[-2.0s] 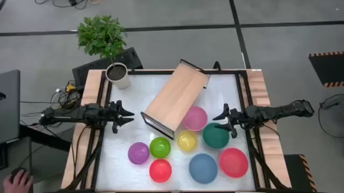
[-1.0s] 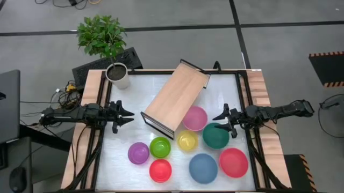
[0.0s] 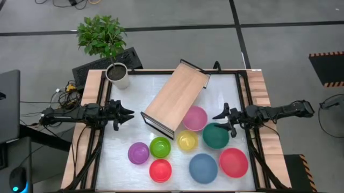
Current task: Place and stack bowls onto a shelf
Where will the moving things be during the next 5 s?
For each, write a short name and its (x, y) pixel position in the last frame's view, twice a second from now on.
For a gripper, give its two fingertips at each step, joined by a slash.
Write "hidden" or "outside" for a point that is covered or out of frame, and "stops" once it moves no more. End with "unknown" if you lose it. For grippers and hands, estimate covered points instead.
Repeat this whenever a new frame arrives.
dark teal bowl: (216, 136) (216, 136) (216, 136) (216, 136) (216, 136) (216, 136) (217, 135) (218, 134) (220, 124) (204, 86) (195, 79)
robot's left gripper: (134, 113)/(134, 116) (131, 106)/(130, 106) (122, 95)/(118, 96) (117, 84)/(114, 85) (121, 85)/(119, 86) (125, 89)/(124, 91) (126, 91)/(126, 93) stops
robot's right gripper: (214, 125)/(212, 118) (213, 121)/(212, 114) (214, 118)/(213, 113) (224, 107)/(219, 107) (222, 116)/(221, 113) (222, 128)/(226, 124) (220, 126)/(225, 120) (223, 125)/(224, 125) (230, 115)/(230, 115) (213, 78)/(213, 78) (203, 73)/(203, 73)

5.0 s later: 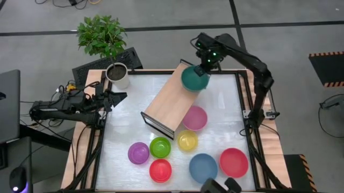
pink bowl: (195, 118) (195, 118) (195, 118) (195, 118) (196, 119) (198, 119) (203, 114) (201, 88) (198, 68) (196, 69) (197, 73)
translucent yellow bowl: (187, 140) (187, 140) (187, 140) (187, 140) (185, 145) (184, 150) (183, 152) stops
robot's right gripper: (203, 73)/(203, 73) (201, 69)/(203, 68) (205, 67)/(210, 64) (218, 95)/(223, 92) (205, 113)/(209, 111) (204, 116)/(206, 115) (213, 115)/(213, 115) (211, 80)/(212, 80) (207, 64)/(207, 64) (205, 65)/(206, 65) (203, 64)/(205, 63)

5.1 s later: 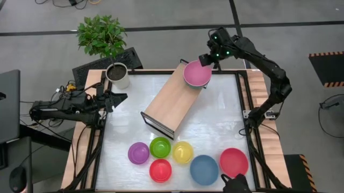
large red bowl: (234, 163) (234, 163) (234, 163) (234, 163) (234, 163) (234, 163) (234, 163) (233, 162) (226, 151) (218, 113) (209, 74)
robot's right gripper: (200, 61)/(204, 60) (216, 77)/(218, 76) (210, 83)/(211, 83) (208, 79)/(208, 79) (219, 93)/(220, 93) (233, 134)/(237, 130) (234, 153)/(240, 147) (236, 151)/(240, 147) (236, 144)/(237, 144) (232, 112)/(232, 111) (219, 69)/(220, 69)

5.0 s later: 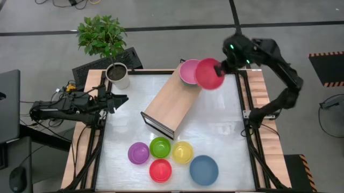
large red bowl: (209, 74) (198, 65) (196, 69) (196, 70) stops
blue bowl: (204, 170) (204, 170) (204, 170) (204, 170) (204, 170) (204, 170) (204, 170) (204, 170) (204, 170) (201, 175) (197, 183)
robot's right gripper: (219, 69)/(220, 69) (207, 60)/(207, 60) (205, 62)/(207, 61) (205, 55)/(208, 54) (202, 59)/(203, 59) (202, 59)/(203, 58) (204, 67)/(204, 67) (219, 122)/(221, 119) (212, 152)/(217, 146) (212, 157)/(215, 150) (212, 161)/(215, 154)

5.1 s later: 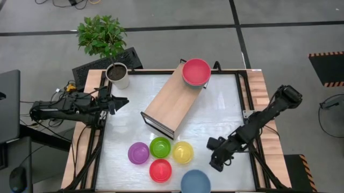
blue bowl: (196, 185) (196, 185) (196, 185) (200, 166) (203, 133) (203, 72) (199, 70) stops
robot's right gripper: (210, 165)/(212, 158) (205, 172)/(206, 165) (203, 178)/(204, 171) (203, 167)/(203, 166) (207, 120)/(207, 120) (211, 65)/(211, 65) (207, 67)/(207, 66) (206, 64)/(209, 63) (209, 83)/(212, 81) (194, 136)/(196, 132) (189, 145)/(191, 141)

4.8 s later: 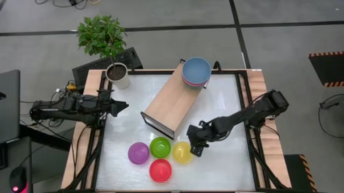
translucent yellow bowl: (183, 152) (185, 155) (185, 151) (182, 126) (177, 106) (171, 102) stops
robot's left gripper: (126, 103)/(129, 105) (127, 105)/(129, 107) (127, 105)/(129, 107) (127, 105)/(129, 107) (127, 105)/(129, 107) (127, 104)/(129, 107) (127, 104)/(129, 107) (129, 119)/(130, 122) (131, 123)/(133, 127) (126, 136)/(127, 140) (134, 144)/(134, 144)
robot's right gripper: (192, 144)/(193, 140) (187, 148)/(189, 144) (188, 147)/(188, 147) (195, 133)/(195, 133) (182, 95)/(182, 95) (177, 96)/(177, 96) (175, 97)/(177, 95) (199, 117)/(200, 114) (205, 138)/(205, 133) (194, 152)/(195, 148) (194, 163)/(194, 159)

